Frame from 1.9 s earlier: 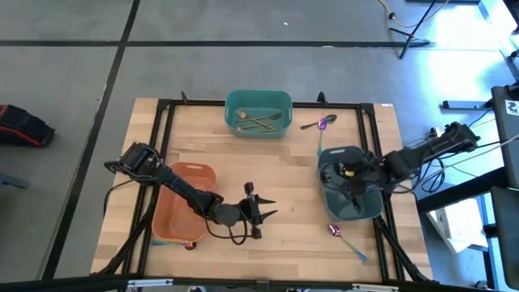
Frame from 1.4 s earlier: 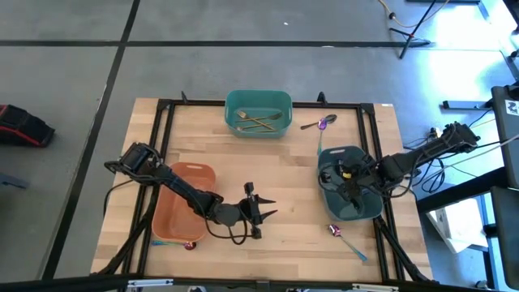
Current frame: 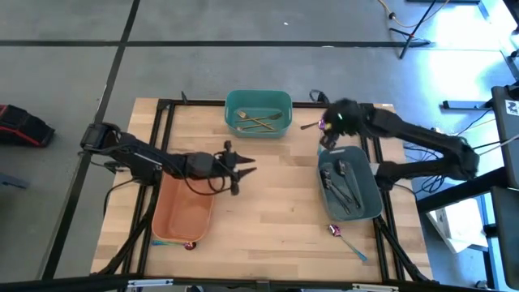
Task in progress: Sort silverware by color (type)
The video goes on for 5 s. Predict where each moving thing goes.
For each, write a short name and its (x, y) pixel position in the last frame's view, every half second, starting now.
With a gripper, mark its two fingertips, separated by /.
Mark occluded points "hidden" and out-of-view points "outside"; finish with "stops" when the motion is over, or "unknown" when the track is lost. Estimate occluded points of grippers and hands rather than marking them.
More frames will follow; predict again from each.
silver spoon: (321, 122) (321, 122) (321, 122) (322, 122) (323, 125) hidden hidden hidden hidden (341, 184) (341, 184)
robot's left gripper: (256, 162)/(257, 168) (245, 157)/(247, 163) stops
robot's right gripper: (322, 129)/(326, 122) (313, 121)/(317, 115) (313, 126)/(316, 120) (314, 128)/(316, 122) (314, 126)/(314, 126) (308, 115)/(308, 115) (308, 114)/(308, 114) (330, 145)/(330, 145) (339, 170)/(339, 170) (339, 176)/(339, 176) (339, 182)/(343, 177)

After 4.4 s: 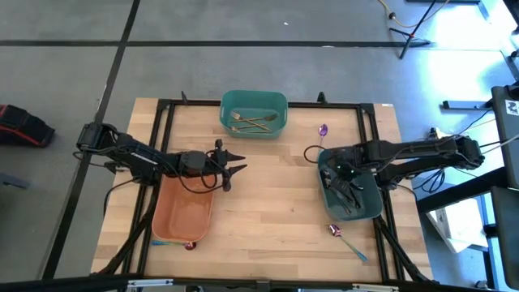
robot's right gripper: (340, 175)/(340, 175) (339, 180)/(342, 176) (320, 144)/(325, 138) (321, 126)/(327, 121) (320, 129)/(326, 124) (317, 137)/(327, 129) (315, 138)/(326, 132) (315, 140)/(325, 135) (317, 144)/(323, 140) (318, 143)/(321, 141) (319, 140)/(319, 140)

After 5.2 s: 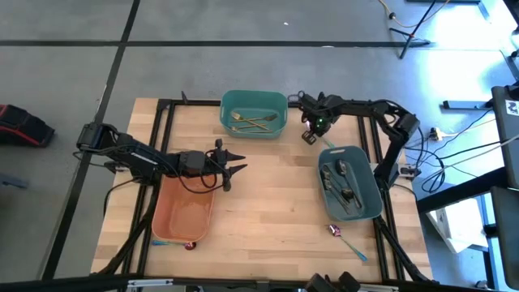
iridescent purple spoon: (319, 135) (319, 125) (315, 120) hidden (259, 164) (256, 165) (255, 165) (245, 185) hidden hidden hidden
robot's left gripper: (246, 158)/(248, 165) (246, 153)/(248, 161) (251, 154)/(253, 164) (251, 154)/(254, 165) (249, 159)/(252, 169) (249, 149)/(253, 158) (252, 158)/(252, 160) (246, 177)/(246, 178) (229, 183)/(229, 184) (200, 172)/(200, 173) (189, 187)/(189, 188)
robot's right gripper: (318, 134)/(318, 134) (316, 123)/(316, 123) (302, 120)/(302, 120) (270, 144)/(270, 144) (256, 161)/(256, 161) (253, 161)/(253, 161) (250, 167)/(250, 166) (259, 186)/(259, 182) (262, 209)/(262, 205) (258, 212)/(258, 208) (259, 212)/(259, 209)

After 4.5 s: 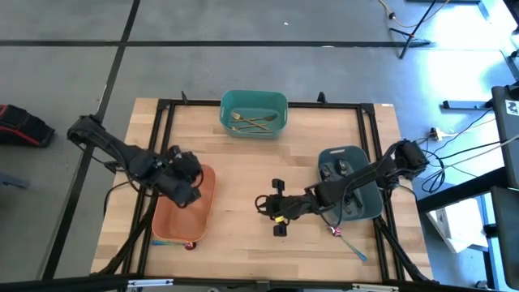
orange plastic bin: (184, 202) (184, 202) (184, 202) (184, 202) (184, 202) (185, 198) (186, 189) (187, 187) (187, 185) stops
robot's left gripper: (200, 172)/(200, 173) (189, 187)/(189, 188) (188, 189)/(190, 193) (197, 191)/(199, 197) (191, 243)/(190, 250) (184, 254)/(185, 261) (193, 229)/(194, 237) (182, 253)/(181, 260) (176, 248)/(176, 255) stops

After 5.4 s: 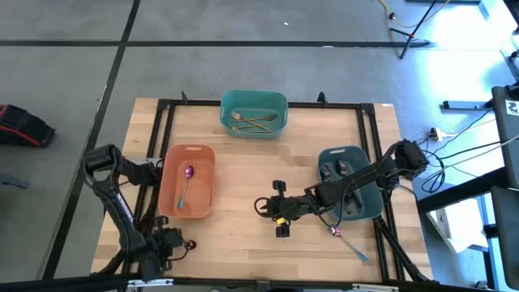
iridescent purple spoon: (177, 244) (184, 247) (202, 247) (206, 196) (200, 172) (197, 170) (197, 176) (197, 181) stops
iridescent purple spoon: (346, 242) (346, 242) (346, 242) (346, 242) (346, 242) (346, 242) (346, 242) (346, 242) (346, 242) (343, 242) (329, 244)
robot's left gripper: (174, 238)/(174, 245) (178, 246)/(178, 246) (200, 254)/(199, 255) (206, 194)/(207, 195) (192, 158)/(192, 158) (193, 174)/(193, 175) (192, 177)/(194, 179) (206, 180)/(208, 185) (226, 195)/(227, 201) stops
robot's right gripper: (261, 213)/(261, 210) (261, 213)/(261, 210) (261, 218)/(261, 214) (267, 236)/(266, 232) (276, 241)/(276, 237) (283, 243)/(283, 239) (283, 242)/(282, 238) (304, 265)/(304, 261) (338, 256)/(340, 253) (344, 246)/(350, 239) (342, 249)/(342, 248)

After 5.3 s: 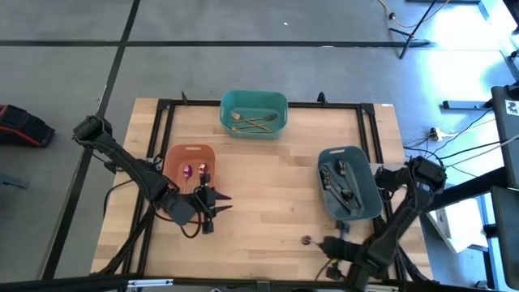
iridescent purple spoon: (320, 245) (275, 204) (268, 195) (268, 193) (268, 190) (269, 191) (270, 193) (268, 193) (265, 195) stops
robot's left gripper: (232, 199)/(232, 206) (242, 202)/(243, 209) (253, 196)/(254, 203) (256, 190)/(258, 198) (260, 179)/(262, 188) (263, 184)/(263, 187) (263, 186)/(263, 186) (256, 187)/(256, 196) (258, 187)/(257, 196) (260, 191)/(259, 200) (260, 190)/(260, 191)
robot's right gripper: (320, 246)/(320, 246) (274, 203)/(274, 203) (268, 193)/(268, 193) (267, 189)/(267, 189) (266, 180)/(266, 180) (263, 182)/(264, 182) (263, 183)/(263, 183) (262, 183)/(262, 183) (258, 189)/(258, 189) (254, 188)/(254, 188) (254, 191)/(254, 190)

